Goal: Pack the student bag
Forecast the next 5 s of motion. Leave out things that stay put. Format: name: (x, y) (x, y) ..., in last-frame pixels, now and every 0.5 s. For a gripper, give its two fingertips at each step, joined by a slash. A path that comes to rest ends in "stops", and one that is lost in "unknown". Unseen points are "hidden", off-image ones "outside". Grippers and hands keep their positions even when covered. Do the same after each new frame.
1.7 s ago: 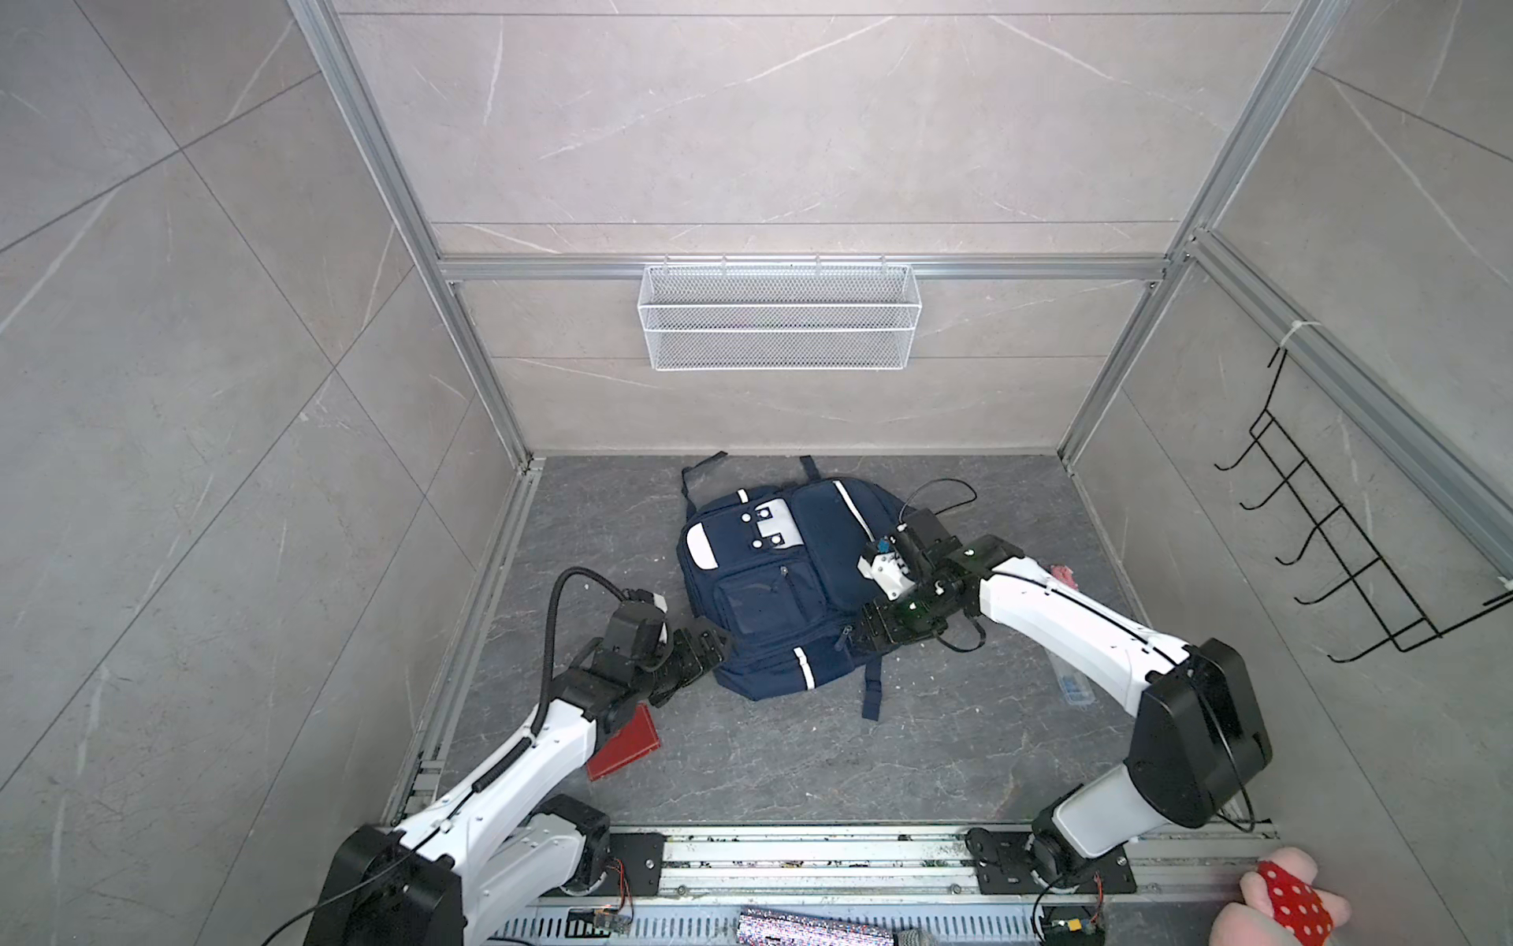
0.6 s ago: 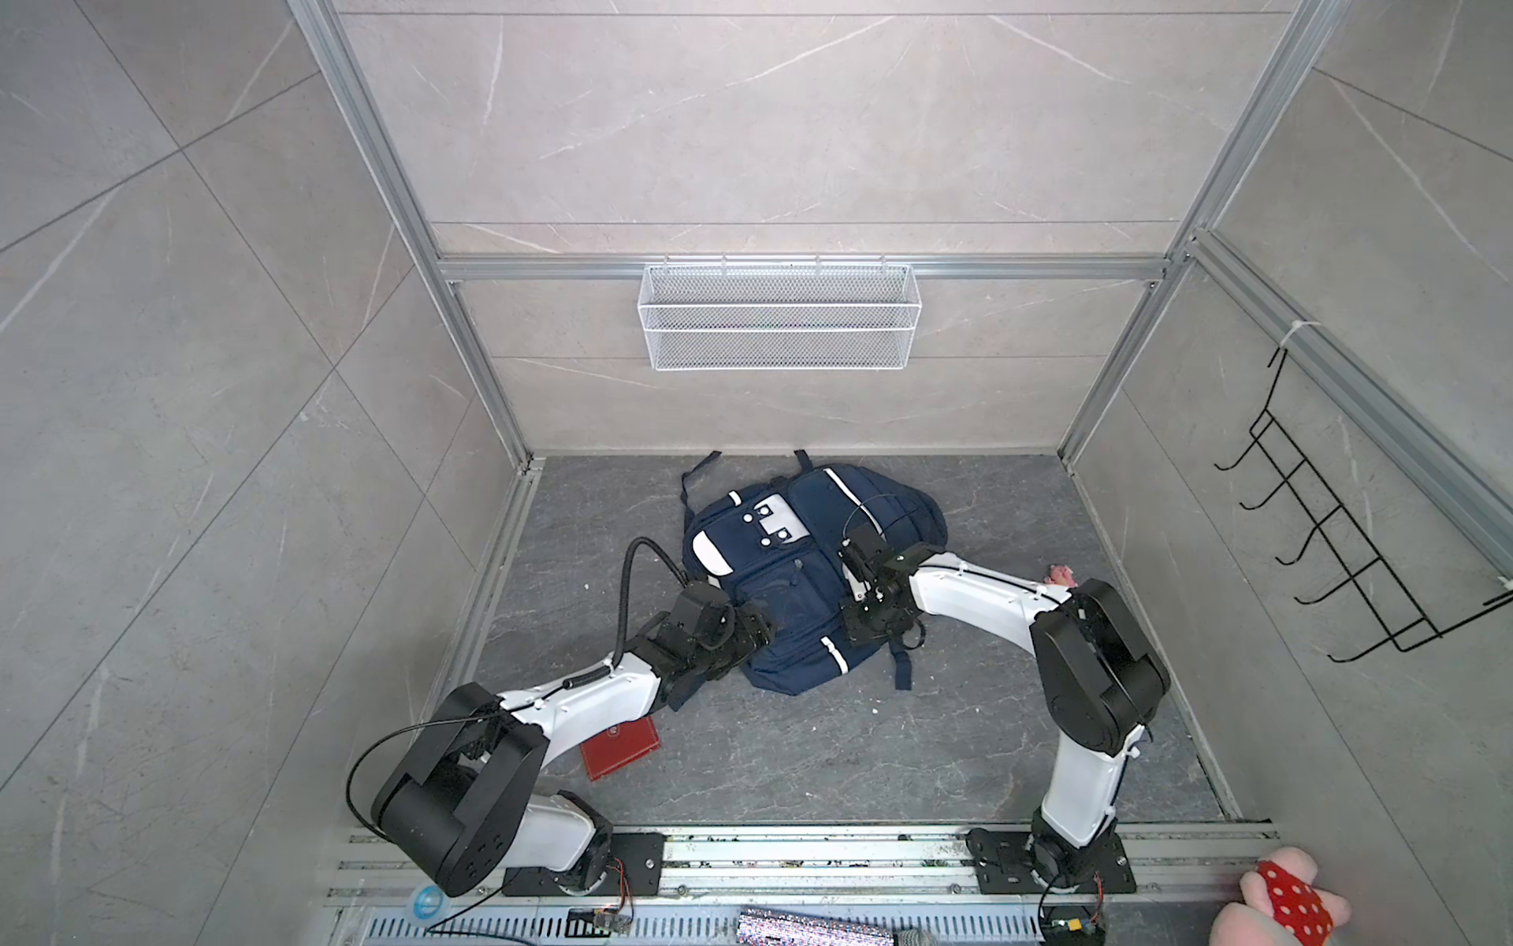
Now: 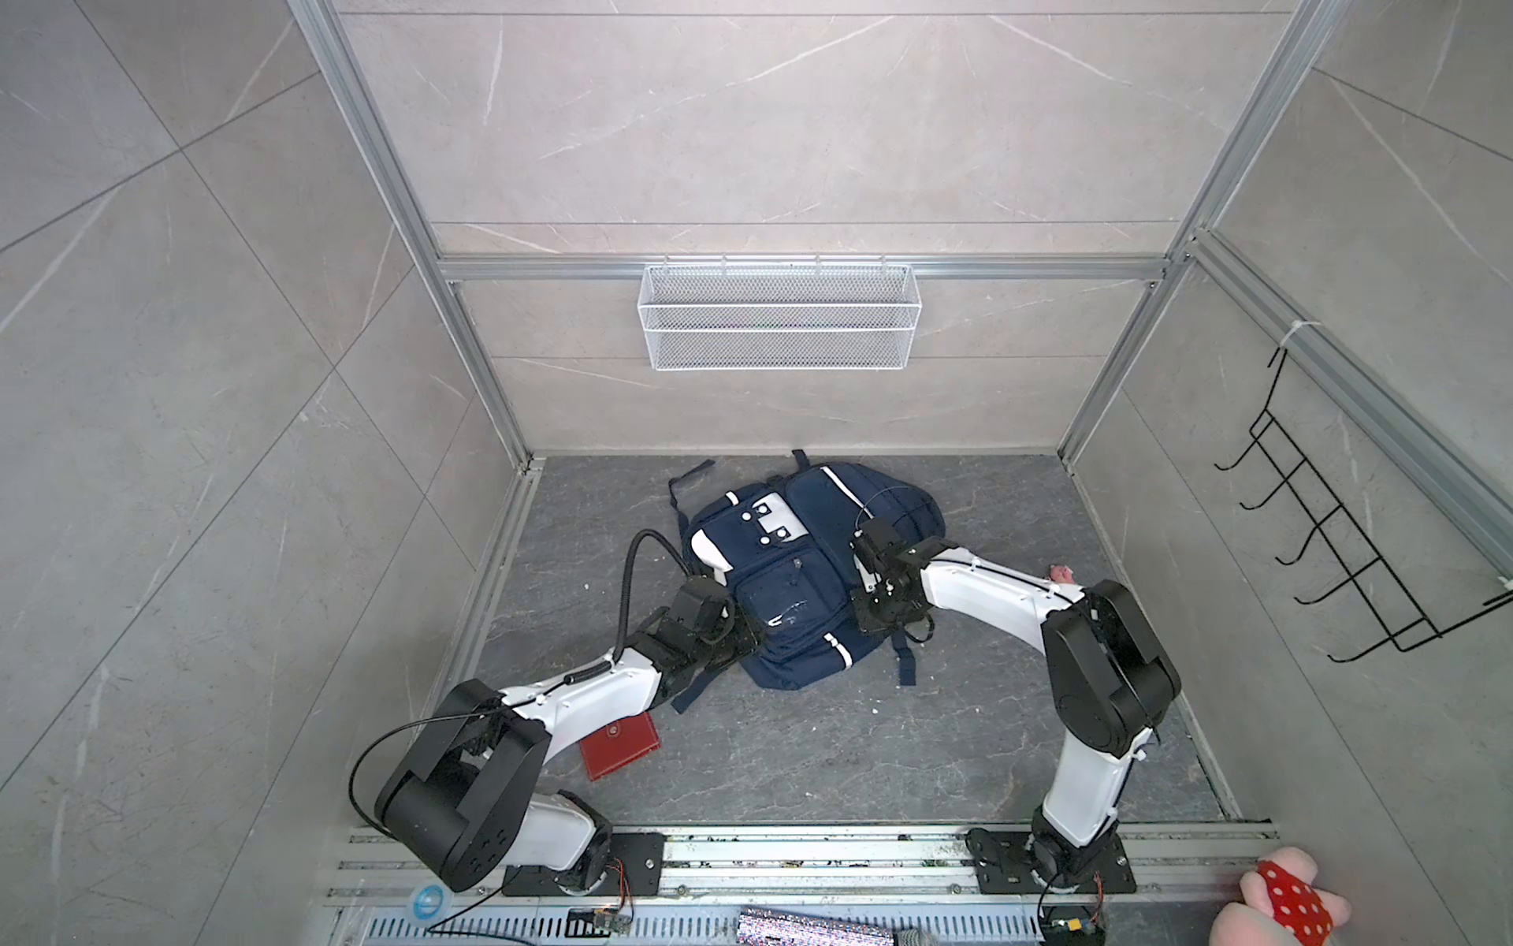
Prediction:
navy blue backpack: (806, 570) (802, 577) (796, 585) (792, 579) (775, 582) (778, 583) (778, 584) (774, 585) (770, 584) (779, 578) (796, 573)
robot's left gripper: (760, 631)/(764, 628) (744, 625)/(747, 624) (707, 624)/(709, 622) (700, 586)/(748, 575) (768, 654)/(804, 634) (783, 662)/(813, 636) (788, 657)/(813, 630) (808, 633)/(809, 631) (747, 632)/(748, 630) (722, 589)/(737, 575) (755, 635)/(800, 609)
robot's right gripper: (870, 622)/(874, 621) (892, 622)/(895, 621) (913, 622)/(917, 622) (884, 634)/(888, 633) (840, 660)/(843, 658) (840, 664)/(843, 662) (830, 670)/(833, 668) (836, 670)/(839, 668) (881, 633)/(885, 631) (874, 624)/(877, 621) (862, 636)/(865, 634)

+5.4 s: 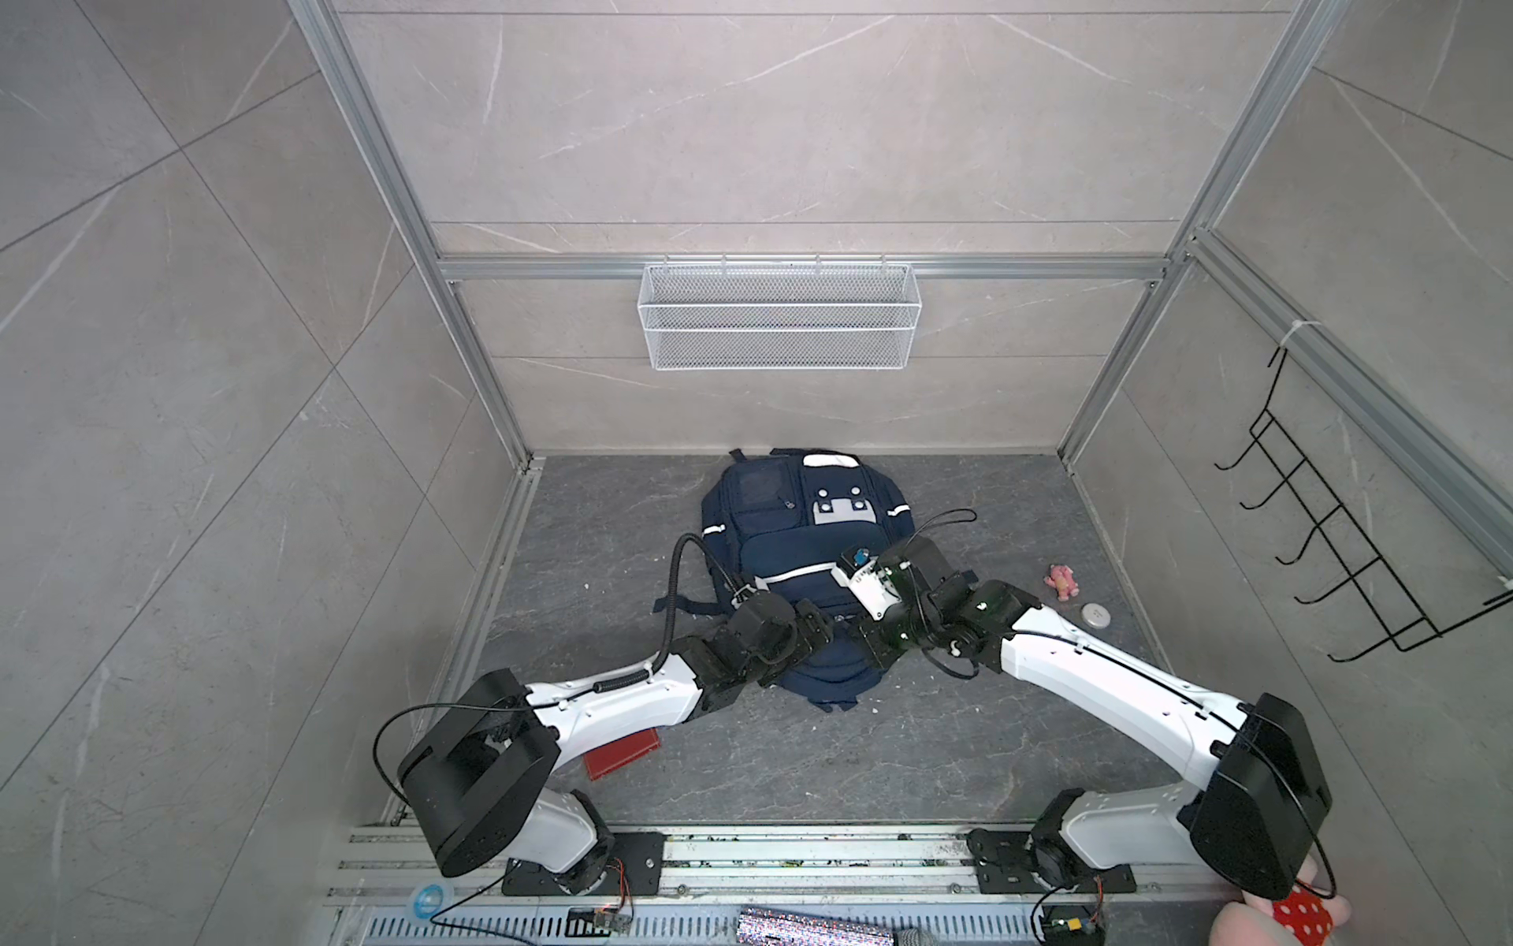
navy blue backpack: (809, 570) (809, 570) (809, 570) (809, 570) (809, 570) (801, 577) (771, 579) stops
robot's left gripper: (790, 649)/(829, 618) (792, 638)/(815, 612) (790, 622)/(823, 581) (797, 629)/(813, 599) (796, 626)/(800, 614) (774, 626)/(774, 625) (719, 615)/(719, 614) (711, 600)/(712, 599) (713, 608)/(713, 607) (710, 614)/(711, 613) (713, 626)/(714, 625)
robot's right gripper: (848, 635)/(851, 633) (841, 638)/(843, 636) (840, 639)/(842, 637) (840, 639)/(842, 637) (840, 639)/(843, 637) (849, 643)/(852, 640) (874, 618)/(878, 616) (868, 594)/(872, 592) (872, 564)/(875, 562) (870, 592)/(911, 565) (845, 615)/(875, 579)

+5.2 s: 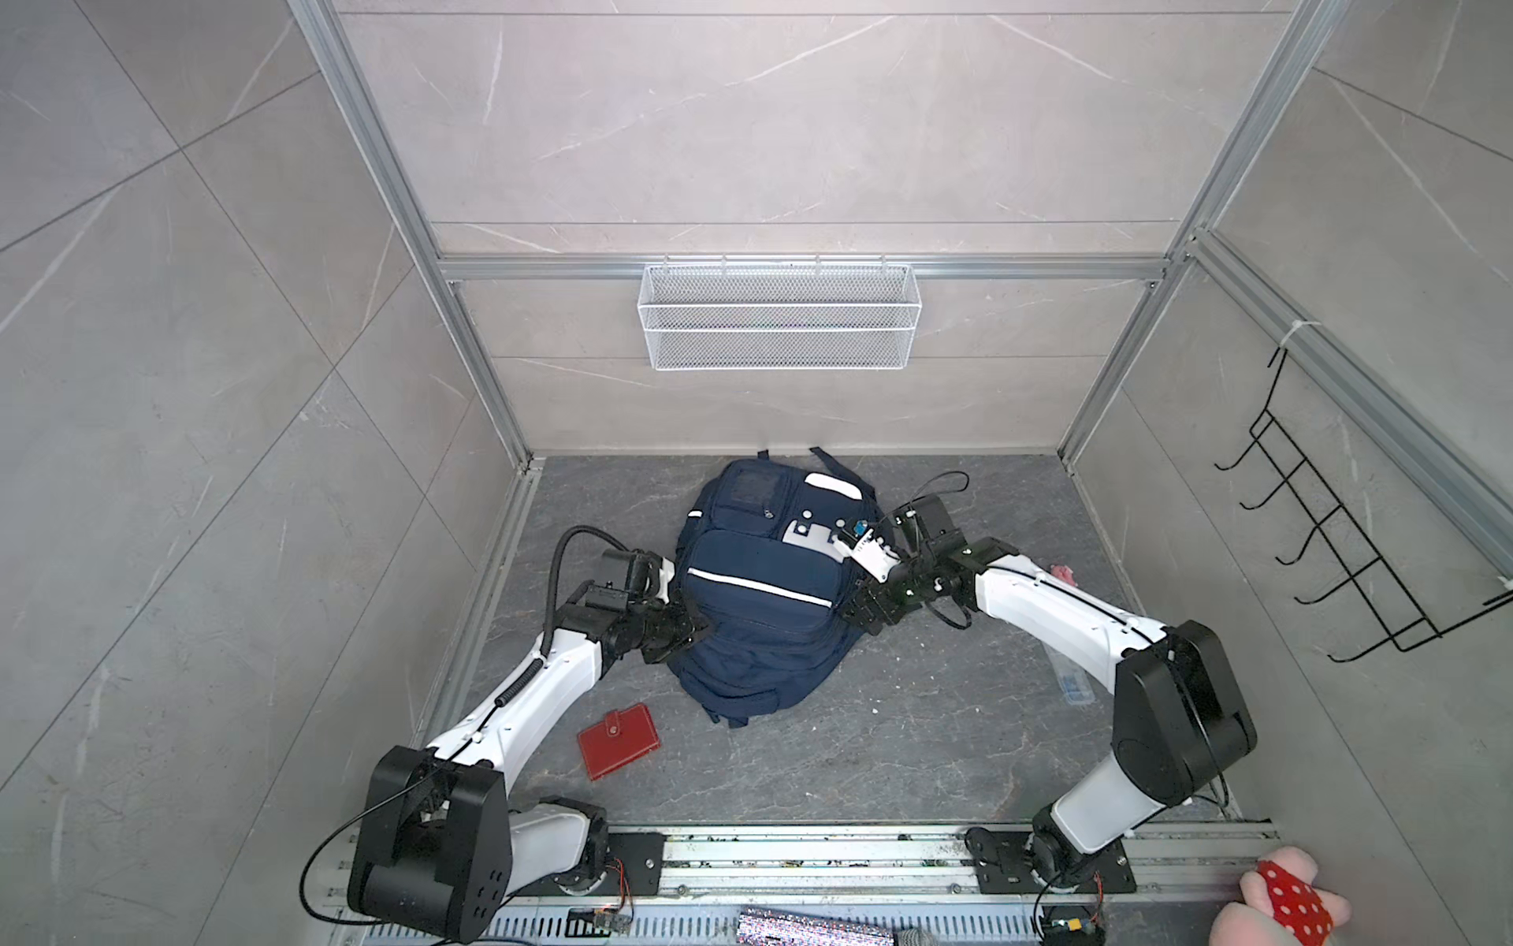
robot's left gripper: (714, 629)/(715, 629) (718, 633)/(719, 633) (720, 636)/(721, 635) (722, 635)/(723, 634) (727, 637)/(728, 637) (704, 640)/(732, 648) (780, 626)/(807, 649) (815, 634)/(831, 653) (799, 620)/(818, 644) (798, 624)/(801, 628) (782, 613)/(783, 614)
robot's right gripper: (839, 616)/(868, 581) (830, 631)/(854, 597) (824, 642)/(848, 603) (829, 638)/(839, 622) (834, 631)/(844, 614) (842, 607)/(859, 588) (863, 598)/(894, 572) (871, 602)/(903, 573) (875, 609)/(906, 580) (876, 612)/(907, 583) (863, 624)/(890, 593)

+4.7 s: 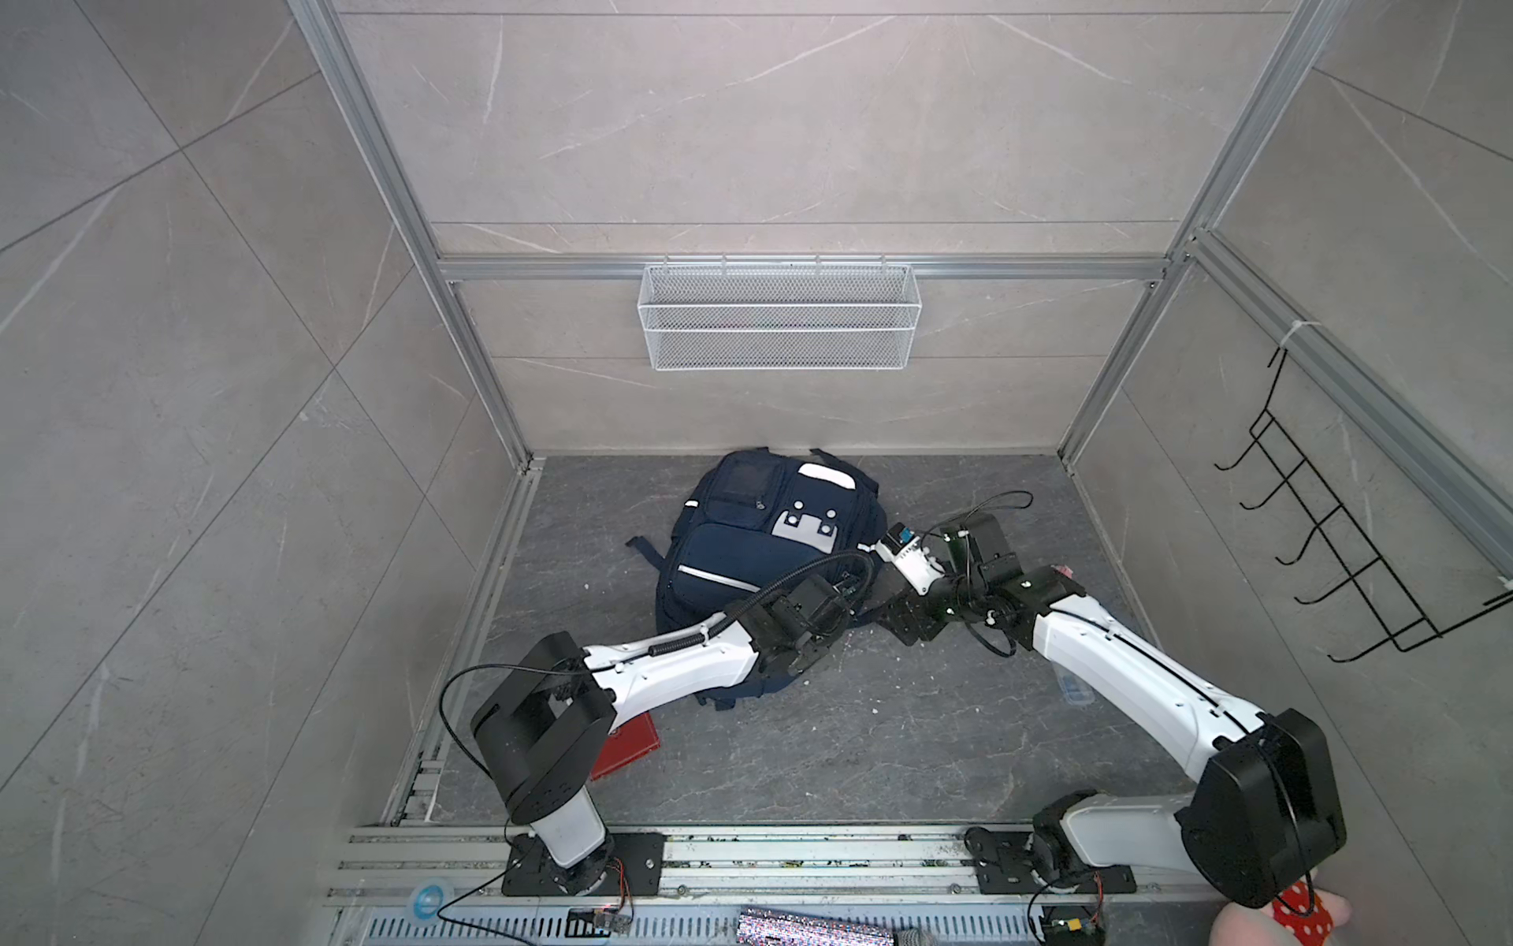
navy blue backpack: (766, 572) (756, 600) (741, 625) (736, 633) (733, 634) (728, 639) (728, 639) (739, 633) (759, 629) (780, 621) (791, 608)
robot's left gripper: (797, 622)/(798, 624) (768, 625)/(770, 626) (764, 649)/(765, 650) (764, 655)/(765, 656) (762, 659)/(763, 660) (761, 662)/(762, 663) (760, 664)/(761, 665) (772, 655)/(773, 656) (758, 616)/(797, 625) (715, 570)/(747, 571) (749, 579)/(770, 587)
robot's right gripper: (874, 617)/(904, 588) (844, 613)/(869, 579) (803, 638)/(817, 605) (792, 649)/(804, 618) (785, 647)/(794, 623) (788, 649)/(791, 636) (788, 650)/(790, 643) (808, 645)/(810, 641) (843, 651)/(844, 647) (871, 628)/(874, 625) (888, 589)/(891, 587)

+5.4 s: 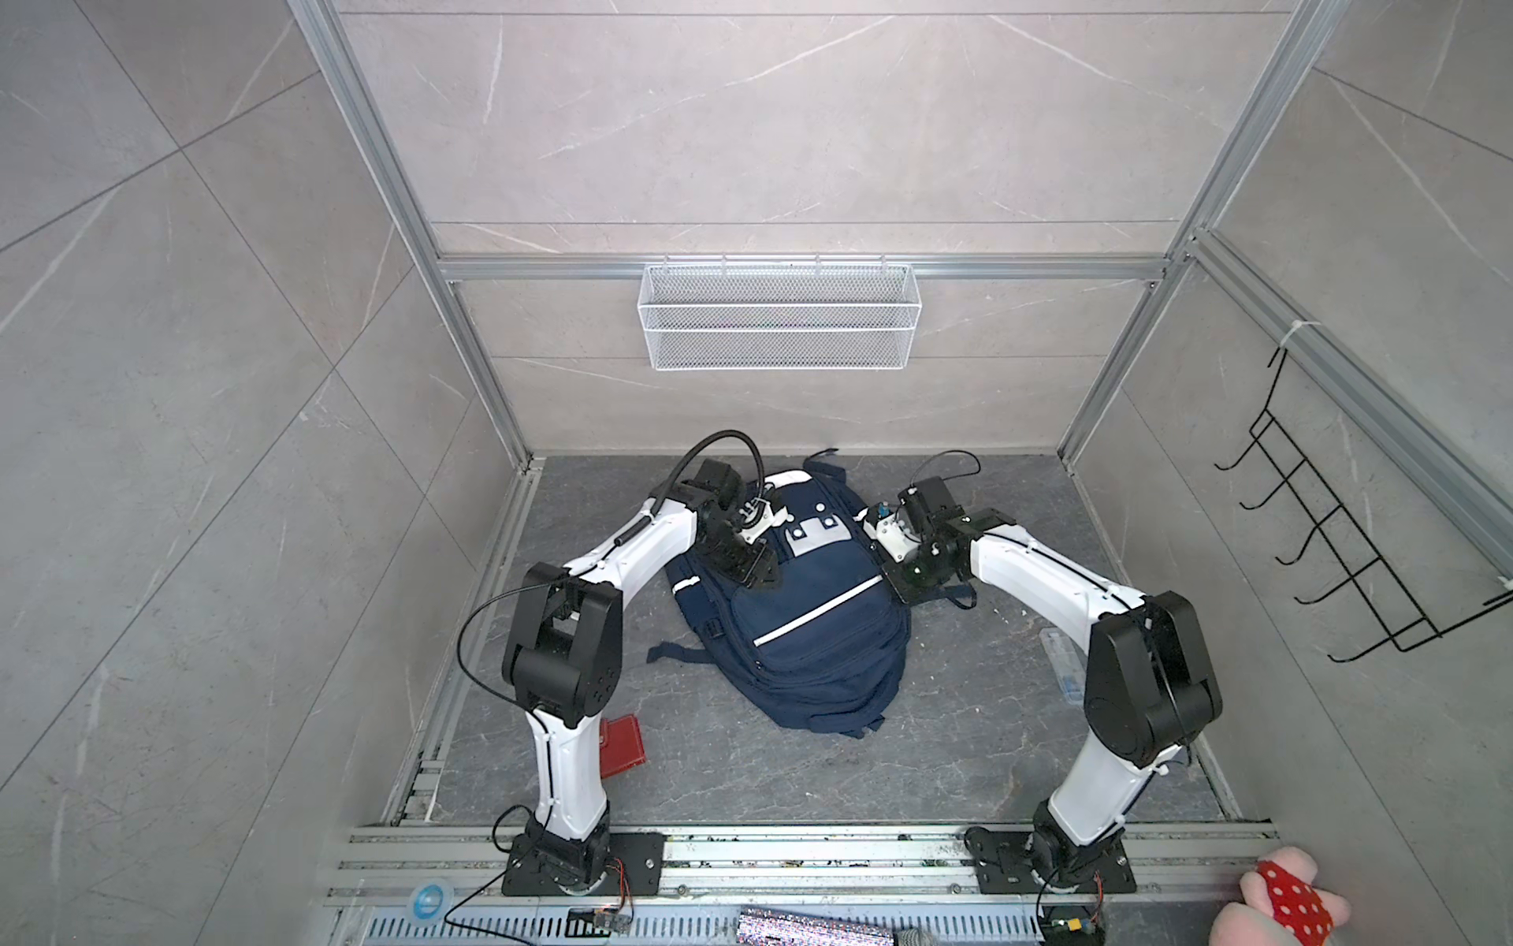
navy blue backpack: (794, 601) (797, 596) (796, 595) (783, 590) (786, 586) (790, 580) (793, 570) stops
robot's left gripper: (762, 577)/(780, 585) (771, 585)/(780, 589) (770, 586)/(771, 586) (751, 565)/(753, 564) (757, 561)/(759, 560) (766, 557)/(768, 555) (785, 549)/(786, 547) (793, 550)/(794, 548) (785, 548)/(809, 528) (785, 625)/(831, 626) (832, 641)/(881, 653)
robot's right gripper: (888, 587)/(892, 585) (890, 579)/(893, 577) (892, 571)/(896, 569) (880, 608)/(883, 605) (858, 618)/(860, 614) (828, 648)/(830, 643) (818, 639)/(820, 635) (812, 630)/(816, 628) (833, 583)/(869, 569) (964, 567)/(1025, 581) (1030, 599)/(1089, 628)

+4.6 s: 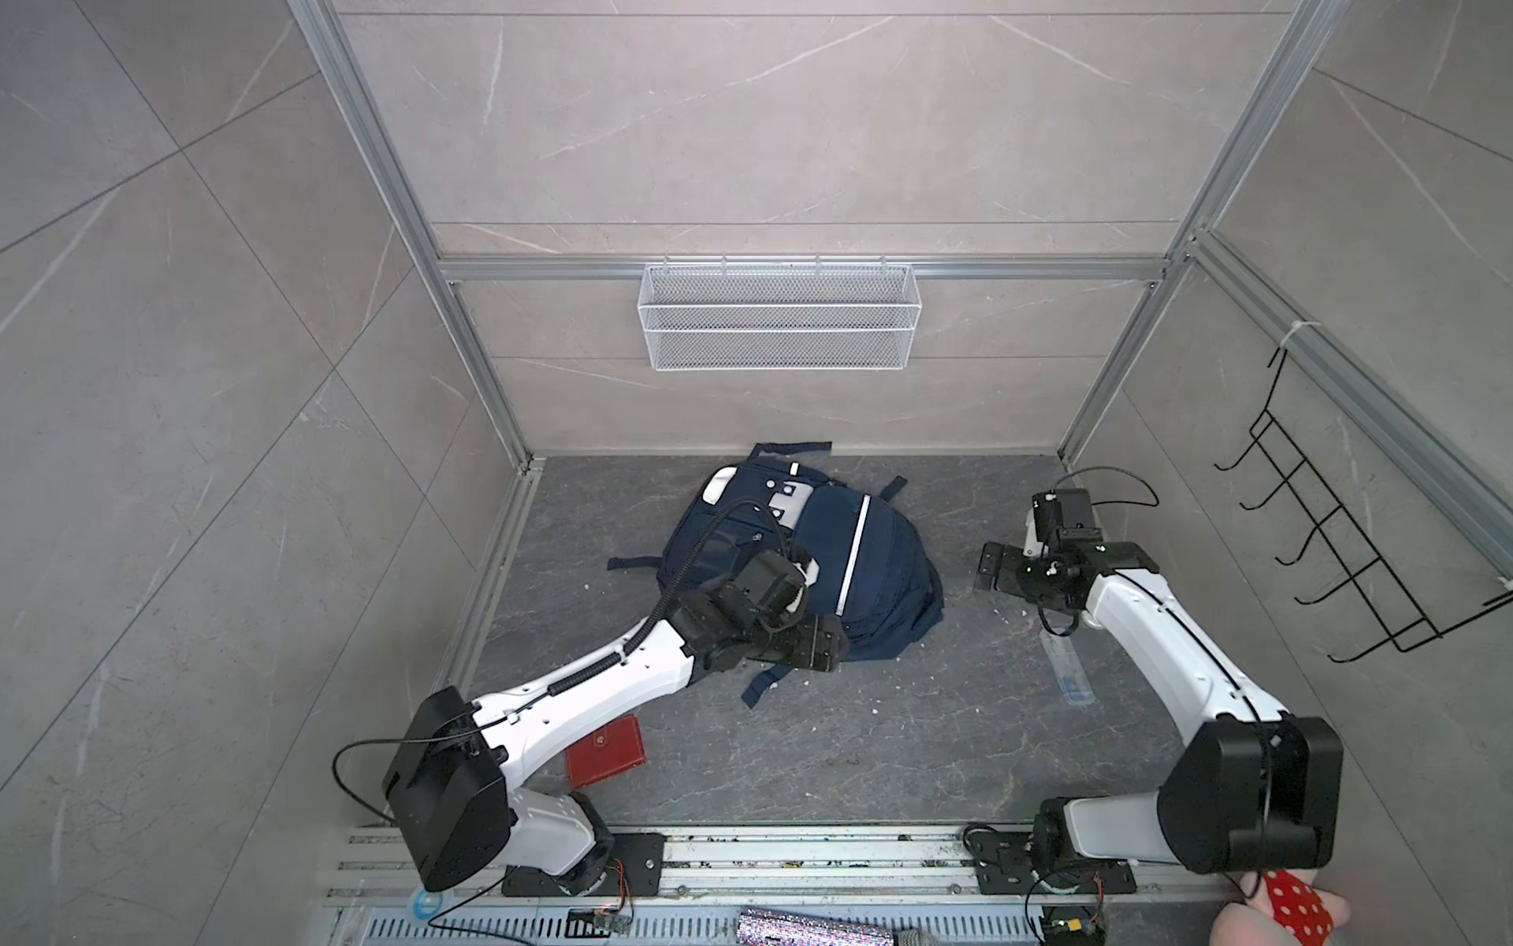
navy blue backpack: (799, 563) (799, 563) (799, 563) (799, 563) (800, 563) (804, 564) (808, 565) (810, 574) (811, 584) (827, 591) (832, 587)
clear plastic pencil case: (1066, 665) (1066, 665) (1065, 666) (1061, 664) (1043, 649) (1010, 622) (976, 594) (936, 586) (894, 582) hidden hidden
robot's left gripper: (799, 641)/(846, 646) (834, 639)/(884, 652) (855, 632)/(904, 646) (837, 629)/(883, 634) (806, 580)/(850, 577) (835, 548)/(866, 545) (872, 558)/(874, 557) (863, 546)/(863, 545) (868, 525)/(868, 525) (885, 518)/(886, 517) (885, 506)/(886, 506)
robot's right gripper: (980, 573)/(1041, 590) (1034, 608)/(1092, 638) (1034, 636)/(1090, 670) (1034, 651)/(1074, 675) (1031, 652)/(1056, 665) (982, 615)/(1007, 622) (955, 579)/(979, 583) (944, 584)/(967, 588) (879, 572)/(899, 578) (856, 548)/(873, 558) (848, 531)/(862, 544)

